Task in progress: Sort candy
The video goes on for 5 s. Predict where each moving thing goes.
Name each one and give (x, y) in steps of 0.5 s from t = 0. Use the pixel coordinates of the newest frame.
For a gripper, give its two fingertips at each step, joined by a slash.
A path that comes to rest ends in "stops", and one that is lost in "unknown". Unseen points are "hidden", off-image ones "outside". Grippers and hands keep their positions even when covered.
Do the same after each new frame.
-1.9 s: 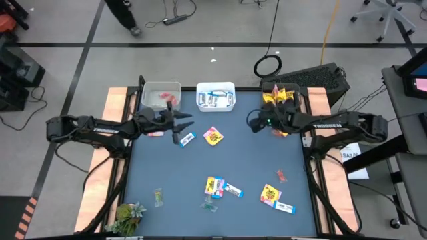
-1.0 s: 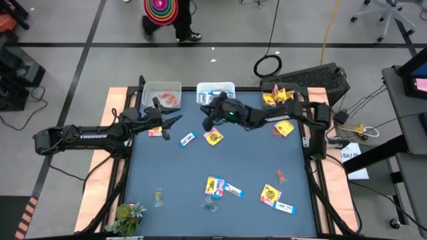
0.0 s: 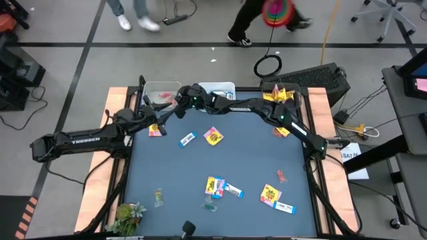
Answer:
blue and white candy bar: (218, 187) (218, 187) (218, 187) (218, 187) (218, 187) (218, 187) (218, 187) (218, 187) (216, 165) (220, 142) (218, 116)
yellow and pink candy packet: (214, 187) (214, 187) (214, 187) (214, 187) (214, 187) (214, 187) (214, 187) (214, 186) (215, 155) (226, 120) (226, 120)
robot's left gripper: (172, 104)/(175, 109) (172, 104)/(175, 110) (171, 104)/(175, 109) (170, 105)/(172, 111) (176, 114)/(177, 121) (180, 118)/(180, 125) stops
robot's right gripper: (176, 97)/(176, 97) (175, 99)/(178, 97) (176, 99)/(176, 98) (184, 112)/(184, 112) (212, 139)/(212, 139) (220, 174)/(219, 170) (218, 184)/(216, 177) (216, 182)/(216, 181) (215, 150)/(215, 150) (214, 147)/(214, 147) (216, 107)/(216, 107)

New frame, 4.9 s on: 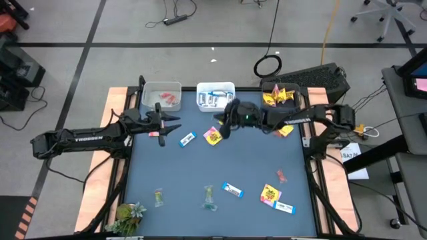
blue and white candy bar: (220, 121) (214, 94) (213, 97) stops
yellow and pink candy packet: (213, 136) (213, 136) (213, 136) (213, 136) (213, 136) (212, 135) (221, 123) hidden (272, 97) stops
robot's right gripper: (214, 116)/(214, 116) (215, 88)/(215, 88) (217, 88)/(218, 87) (221, 106)/(221, 105) (217, 138)/(218, 133) (216, 140)/(219, 134) (219, 131)/(220, 130) (267, 97)/(267, 97) (281, 93)/(281, 93) (281, 99)/(282, 99) (278, 96)/(283, 94)

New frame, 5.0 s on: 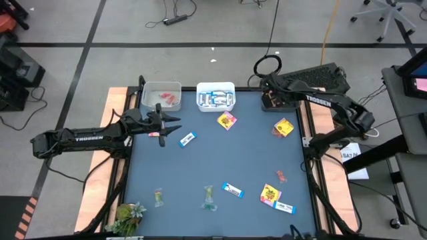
pink wrapped candy: (281, 176) (281, 176) (281, 176) (281, 176) (281, 176) hidden (239, 150) (215, 133) (207, 128) (204, 129) (203, 130)
robot's left gripper: (181, 120)/(181, 126) (181, 120)/(181, 126) (184, 125)/(184, 132) (185, 125)/(186, 132) (186, 125)/(186, 132) (186, 125)/(186, 132) (187, 124)/(187, 131) (194, 125)/(194, 132) (202, 129)/(203, 136) (203, 127)/(203, 138) (206, 130)/(206, 137)
robot's right gripper: (278, 96)/(283, 94) (279, 96)/(279, 96) (267, 105)/(267, 105) (265, 155)/(266, 155) (276, 174)/(282, 170) (275, 171)/(277, 170) (247, 154)/(247, 154) (212, 129)/(212, 129) (205, 126)/(205, 126) stops

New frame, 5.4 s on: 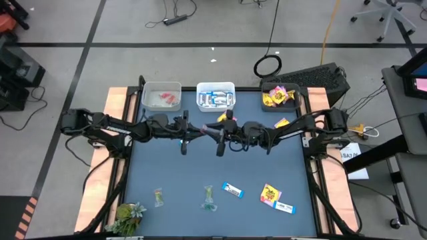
pink wrapped candy: (203, 130) (189, 112) hidden hidden hidden hidden (165, 101) (165, 101) (165, 101) hidden hidden
robot's left gripper: (206, 133)/(206, 133) (190, 116)/(190, 116) (164, 97)/(165, 98) (164, 100)/(165, 100) (162, 96)/(165, 99) (173, 112)/(175, 115) (183, 134)/(184, 137) (186, 135)/(189, 143) (188, 136)/(189, 139) (202, 119)/(202, 121) (206, 98)/(207, 100)
robot's right gripper: (204, 129)/(205, 125) (213, 125)/(216, 116) (214, 127)/(217, 117) (214, 128)/(217, 118) (214, 128)/(218, 119) (217, 130)/(218, 127) (220, 141)/(220, 140) stops

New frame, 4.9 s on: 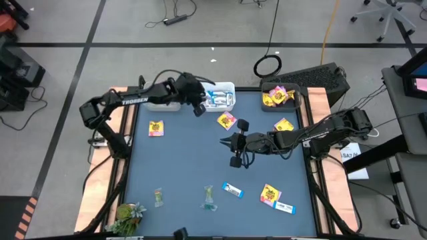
yellow and pink candy packet: (226, 120) (226, 120) (226, 120) (226, 120) (226, 120) (226, 120) (225, 118) (233, 111) hidden hidden hidden
robot's left gripper: (203, 99)/(204, 100) (211, 100)/(212, 102) (207, 99)/(209, 104) (211, 102)/(211, 103) (209, 118)/(210, 119) (202, 124)/(202, 125) stops
robot's right gripper: (221, 141)/(221, 140) (223, 140)/(223, 139) (225, 136)/(225, 135) (227, 139)/(227, 138) (233, 144)/(233, 143) (227, 127)/(232, 121) (226, 123)/(229, 120) (231, 116)/(231, 116) (270, 99)/(271, 99) (273, 100)/(275, 99) (270, 100)/(275, 97)

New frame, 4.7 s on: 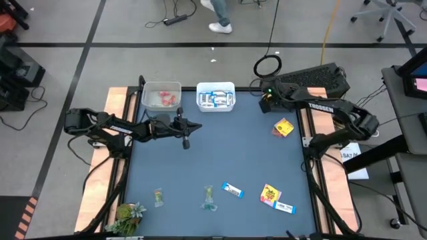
blue and white candy bar: (284, 207) (284, 207) (284, 207) (284, 207) hidden hidden hidden hidden hidden (217, 95) (215, 97)
robot's right gripper: (272, 100)/(277, 98) (263, 113)/(266, 110) (258, 164)/(260, 161) (270, 202)/(274, 195) (276, 213)/(279, 203) (277, 209)/(279, 205) (267, 203)/(268, 202) (244, 163)/(244, 163) (226, 119)/(226, 118) (218, 93)/(218, 92) (215, 89)/(216, 89)

